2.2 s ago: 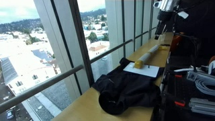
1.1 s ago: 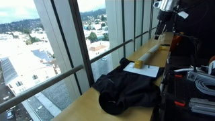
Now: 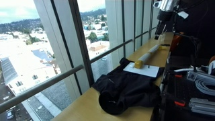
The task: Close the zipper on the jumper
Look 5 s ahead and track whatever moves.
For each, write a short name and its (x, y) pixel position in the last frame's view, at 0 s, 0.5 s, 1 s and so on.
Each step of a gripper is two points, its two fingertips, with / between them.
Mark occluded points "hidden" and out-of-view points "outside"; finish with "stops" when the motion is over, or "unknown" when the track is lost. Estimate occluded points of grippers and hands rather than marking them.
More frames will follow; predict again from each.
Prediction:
gripper: (156, 35)/(156, 39) (156, 35)/(156, 40) (152, 38)/(151, 42) (147, 46)/(145, 50) (141, 55)/(138, 58) (136, 63)/(133, 67) (135, 68)/(132, 73) (136, 71)/(132, 76) (134, 71)/(131, 76) (135, 72)/(131, 77) (134, 75)/(132, 78)

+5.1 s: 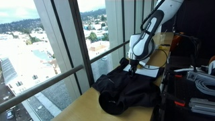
black zipper pull: (131, 77) (131, 77) (132, 77) (132, 75) (133, 75) (131, 76) (130, 77) (127, 80) (125, 83) (123, 85) (120, 85)
gripper: (134, 76)/(132, 78) (133, 77)/(132, 78) (132, 77)/(132, 77) (132, 76)/(132, 76) (134, 76)/(133, 77) (134, 77)/(133, 77) (130, 77)/(130, 78) (128, 81)/(128, 82) (126, 83)/(126, 83) (124, 87)/(124, 87) (122, 87)/(121, 87)

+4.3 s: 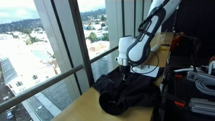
black zipper pull: (124, 84) (122, 85) (119, 85) (116, 89) (114, 92) (111, 93) (108, 97) (105, 100) (103, 102) (102, 102) (106, 101)
gripper: (125, 85)/(125, 86) (123, 87)/(123, 88) (120, 87)/(120, 87) (117, 90)/(117, 91) (116, 93)/(116, 94) (113, 94)/(112, 94) (110, 98)/(110, 99) (109, 101)/(109, 102) (104, 102)/(104, 103) (104, 103)/(103, 104) (102, 101)/(101, 109)

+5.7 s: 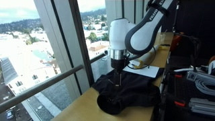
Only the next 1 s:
gripper: (117, 79)/(117, 88) (130, 71)/(131, 78) (138, 71)/(140, 77)

